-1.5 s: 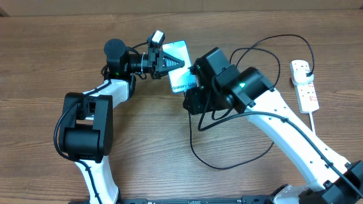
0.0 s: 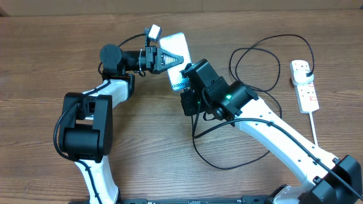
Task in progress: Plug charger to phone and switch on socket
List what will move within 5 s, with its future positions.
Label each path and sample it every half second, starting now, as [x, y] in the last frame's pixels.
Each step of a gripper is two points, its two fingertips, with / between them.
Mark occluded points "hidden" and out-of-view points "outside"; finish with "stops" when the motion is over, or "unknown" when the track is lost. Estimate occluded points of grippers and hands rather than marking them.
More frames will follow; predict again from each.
Galaxy smartphone with blue screen: [177, 61] [196, 60] [216, 60] [212, 75] [188, 90] [189, 97] [189, 98] [192, 99] stops
black charger cable: [250, 97] [256, 97] [261, 97] [259, 100] [251, 104] stops
robot's left gripper: [184, 61]/[184, 61] [188, 64]/[188, 64] [210, 56]/[210, 56] [218, 87]/[219, 87] [191, 90]/[191, 90] [191, 97]/[194, 97] [187, 97]/[194, 97] [181, 99]/[192, 98] [168, 103]/[191, 102] [135, 78]/[165, 78] [84, 111]/[121, 108]
robot's right gripper: [186, 100]/[186, 100] [180, 101]/[192, 97] [210, 95]/[240, 86] [269, 91]/[312, 87] [214, 73]/[251, 72] [207, 70]/[243, 70] [205, 66]/[242, 66] [205, 67]/[242, 67] [206, 67]/[242, 68] [273, 78]/[273, 78] [326, 81]/[326, 81]

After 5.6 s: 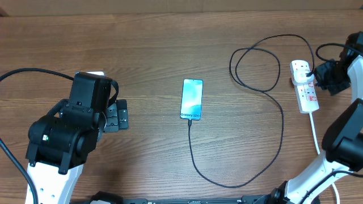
robot's left gripper: [80, 113]/[118, 110] [58, 125]/[98, 116] [40, 141]/[82, 126] [35, 148]/[78, 132] [17, 191]/[60, 170] outside/[67, 187] outside/[71, 194] outside outside outside outside
robot's right gripper: [319, 84]/[319, 84] [315, 83]/[315, 83] [314, 82]/[314, 82] [308, 87]/[308, 87] [355, 43]/[355, 43] outside outside [362, 4]/[362, 4] [350, 14]/[350, 14] [336, 18]/[336, 18] [342, 26]/[342, 26]

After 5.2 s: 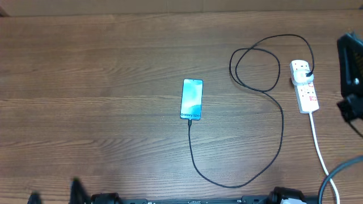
robot's left gripper: [36, 196]/[74, 181] [78, 123]/[110, 120] [93, 116]/[121, 114] [99, 121]/[127, 119] stops
robot's right gripper: [347, 35]/[347, 35] [352, 62]/[352, 62] [355, 71]/[356, 71] outside outside outside outside outside outside [293, 141]/[338, 121] [260, 113]/[290, 105]

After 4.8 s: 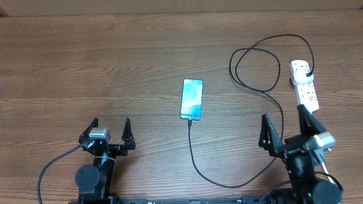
robot's right gripper: [268, 114]/[302, 105] [253, 115]/[281, 110] [252, 117]/[280, 112] [252, 117]/[280, 112] [253, 117]/[283, 111] [257, 116]/[288, 111] [262, 115]/[294, 111] stops

